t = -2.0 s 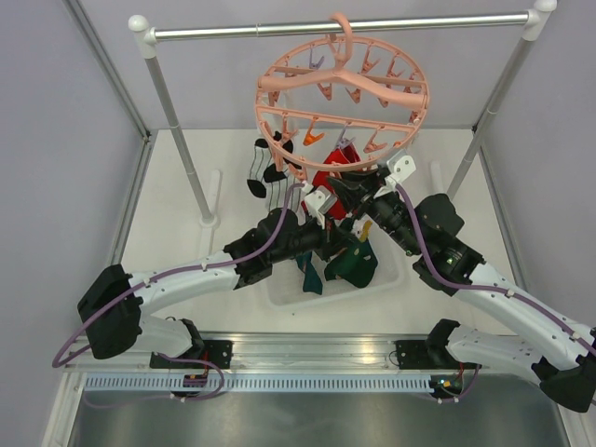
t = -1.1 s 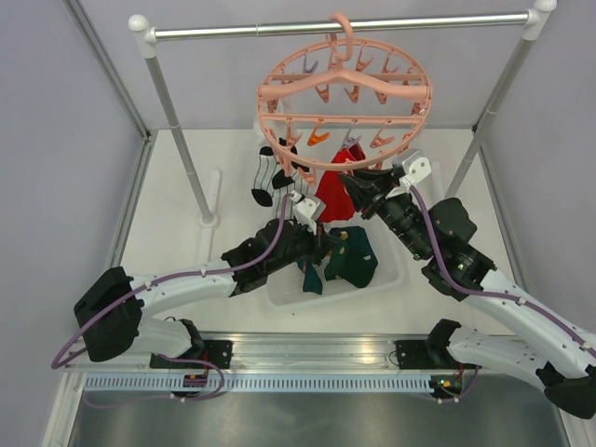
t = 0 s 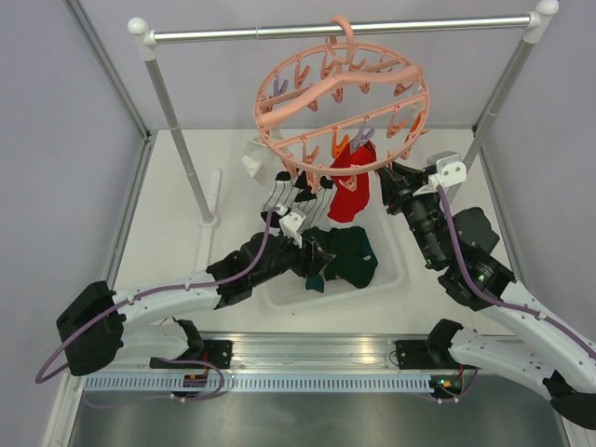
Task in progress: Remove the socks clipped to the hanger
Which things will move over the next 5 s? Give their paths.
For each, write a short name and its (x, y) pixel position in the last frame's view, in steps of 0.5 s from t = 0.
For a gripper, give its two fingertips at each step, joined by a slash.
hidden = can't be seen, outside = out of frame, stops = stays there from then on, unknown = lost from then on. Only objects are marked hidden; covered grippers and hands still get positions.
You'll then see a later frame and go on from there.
black-and-white striped sock: (310, 204) (319, 206) (317, 208) (320, 208) (315, 205) (313, 203) (322, 206) (334, 208) stops
black-and-white striped sock: (281, 197) (292, 198) (290, 198) (292, 197) (291, 196) (290, 197) (289, 199) (292, 200) (292, 200) (294, 200) (288, 200)
robot's left gripper: (318, 247)/(331, 256) (306, 242)/(318, 251) (299, 229)/(315, 238) (301, 225)/(318, 233) (302, 216)/(320, 223) (318, 219)/(318, 219) (332, 220)/(332, 220) (341, 220)/(341, 220) stops
robot's right gripper: (381, 163)/(389, 160) (381, 162)/(388, 160) (381, 161)/(388, 159) (380, 162)/(388, 159) (378, 161)/(386, 159) (376, 161)/(384, 159) (373, 170)/(392, 164) (373, 189)/(396, 178) (342, 205)/(361, 190) (340, 216)/(362, 203) (350, 210)/(367, 201)

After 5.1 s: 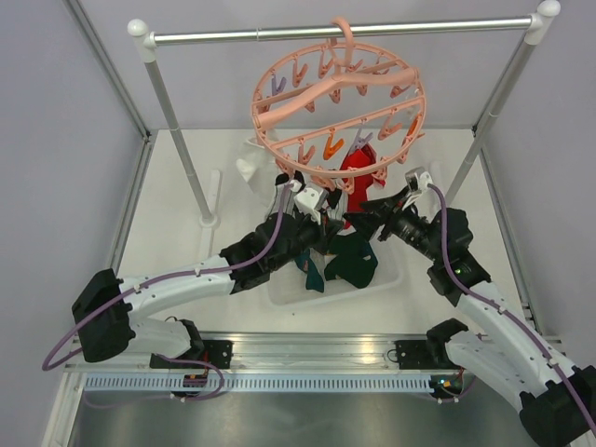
black-and-white striped sock: (285, 199) (289, 200) (284, 200) (281, 196) (275, 192) (270, 188) (270, 187) (280, 195) (289, 204) (292, 202) (295, 202)
white sock: (254, 168) (256, 161) (253, 161) (255, 153) (258, 148) (260, 143) (260, 142) (258, 151) (254, 165) stops
white sock: (266, 152) (267, 149) (266, 147) (267, 140) (269, 133) (270, 129) (271, 129) (269, 138) (265, 151) stops
robot's left gripper: (342, 222)/(342, 222) (343, 228)/(343, 228) (345, 227)/(345, 227) (347, 224)/(347, 224) (345, 225)/(345, 225) (345, 223)/(345, 223) (348, 225)/(348, 225) (355, 227)/(355, 227) (344, 226)/(353, 234) (321, 209)/(332, 217) (321, 180)/(337, 189)
robot's right gripper: (345, 214)/(360, 204) (341, 218)/(351, 209) (341, 219)/(350, 210) (341, 220)/(346, 211) (344, 224)/(350, 218) (346, 219)/(346, 215) (348, 219)/(346, 216) (347, 217)/(347, 216) (351, 216)/(351, 216) stops

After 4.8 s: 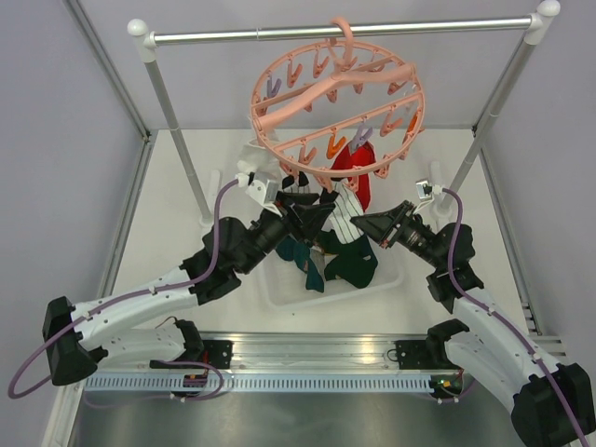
pink round clip hanger: (337, 106) (338, 106) (337, 105) (340, 104) (339, 100) (338, 98) (343, 98) (346, 98) (350, 103) stops
black-and-white striped sock: (344, 211) (344, 212) (343, 212) (347, 214) (341, 245) stops
black-and-white striped sock: (294, 201) (296, 202) (296, 202) (296, 201) (304, 198) (309, 198) hidden (315, 200) stops
white sock: (255, 164) (255, 163) (255, 161) (257, 158) (260, 164) (262, 166) (265, 166) (267, 166) (272, 169) stops
robot's left gripper: (319, 194)/(333, 202) (319, 173)/(337, 181) (319, 171)/(329, 175) (327, 173)/(332, 175) (338, 168)/(343, 171) (345, 169)/(350, 171) (349, 170)/(354, 172) (351, 171)/(356, 173) (354, 176)/(358, 179) (333, 195)/(347, 208) (300, 199)/(314, 210)
robot's right gripper: (353, 217)/(353, 217) (353, 217)/(353, 217) (353, 217)/(353, 217) (355, 219)/(355, 219) (352, 224)/(365, 220) (320, 230)/(334, 220) (309, 218)/(320, 210) (310, 210)/(314, 208) (321, 208)/(321, 208) (320, 213)/(320, 213) (321, 213)/(321, 213)

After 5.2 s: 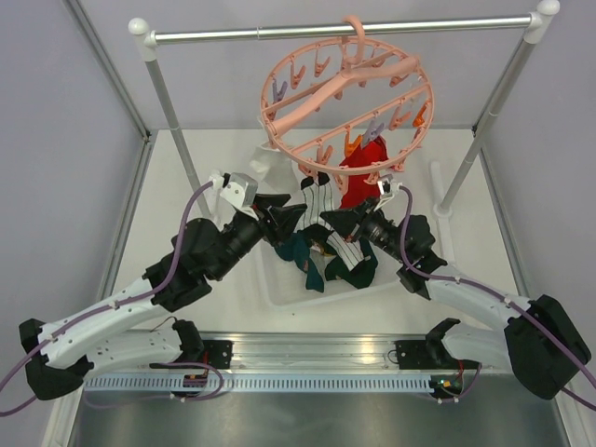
black-and-white striped sock: (317, 203) (321, 205) (323, 205) (323, 205) (323, 205) (325, 208) (334, 222) (343, 241) (345, 245) stops
white sock: (271, 168) (271, 174) (272, 172) (271, 171) (270, 168) (269, 165) (270, 166) (275, 169) (280, 174) (284, 179) (289, 181)
white sock: (272, 152) (269, 156) (270, 154) (270, 153) (271, 152) (272, 150) (272, 150) (273, 153) (273, 160) (272, 167) (274, 171)
robot's left gripper: (291, 195)/(305, 203) (297, 188)/(316, 196) (303, 176)/(322, 182) (299, 164)/(319, 169) (305, 164)/(313, 166) (306, 164)/(312, 166) (309, 163)/(315, 165) (318, 164)/(324, 165) (331, 166)/(337, 168) (340, 167)/(346, 169) (345, 168)/(351, 170)
robot's right gripper: (323, 213)/(323, 213) (326, 210)/(326, 210) (327, 210)/(327, 210) (327, 210)/(327, 210) (327, 210)/(327, 210) (332, 211)/(332, 211) (341, 224)/(341, 224) (335, 227)/(351, 221) (311, 211)/(329, 203) (301, 208)/(318, 201) (297, 204)/(313, 197)

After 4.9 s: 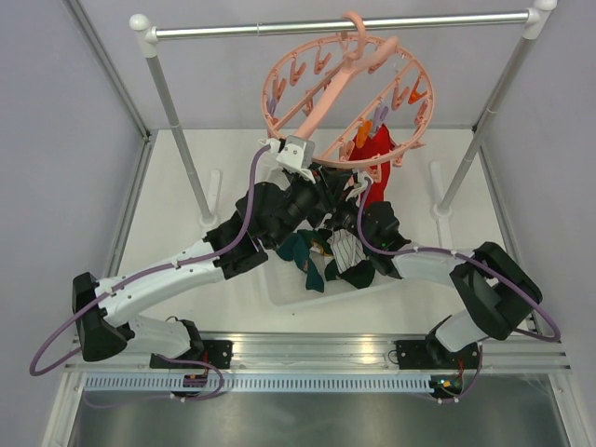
white sock: (288, 181) (294, 183) (301, 188) (307, 196) (310, 200) (314, 199) (316, 201) (319, 203) (319, 204) (314, 208) (311, 225)
white sock: (274, 170) (276, 173) (278, 175) (279, 179) (277, 185) (281, 188) (284, 192) (289, 198) (287, 200) (284, 196) (283, 190)
robot's left gripper: (344, 168)/(350, 170) (349, 168)/(355, 170) (351, 169)/(357, 172) (347, 169)/(361, 174) (334, 179)/(354, 189) (308, 188)/(328, 201) (262, 172)/(287, 180) (291, 169)/(310, 183) (306, 162)/(322, 178) (309, 157)/(323, 169) (317, 160)/(317, 160)
robot's right gripper: (298, 204)/(314, 198) (297, 203)/(304, 200) (305, 207)/(305, 207) (320, 210)/(320, 210) (325, 214)/(325, 214) (332, 215)/(332, 215) (337, 215)/(337, 215) stops

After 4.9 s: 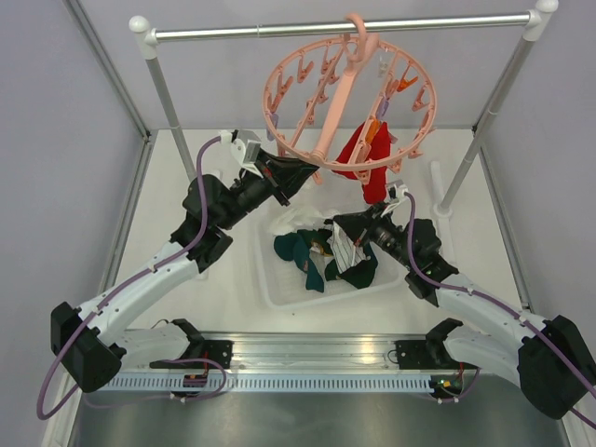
pink round clip hanger: (350, 102) (357, 100) (368, 100) (369, 100) (370, 101) (369, 102) (366, 107) stops
red sock: (368, 161) (374, 159) (382, 159) (382, 161) (386, 162) (383, 162) (376, 165) (372, 165) (373, 170) (381, 164) (378, 164)
white sock: (304, 220) (323, 237) (319, 245) stops
white sock: (283, 191) (285, 188) (290, 187) (290, 188) (290, 189) (293, 190) (301, 196) (309, 200) (313, 202) stops
robot's left gripper: (316, 161)/(316, 161) (314, 156)/(314, 156) (322, 155)/(322, 155) (324, 157)/(324, 157) (325, 156)/(325, 156) (324, 156)/(325, 157) (313, 168)/(328, 176) (285, 175)/(299, 183) (291, 168)/(310, 177) (292, 149)/(312, 159) (299, 146)/(312, 153)
robot's right gripper: (336, 216)/(336, 216) (338, 219)/(348, 215) (318, 215)/(335, 207) (302, 198)/(320, 190) (293, 195)/(306, 189) (304, 193)/(304, 193) (314, 196)/(314, 196) (317, 205)/(317, 205) (320, 205)/(320, 205) stops

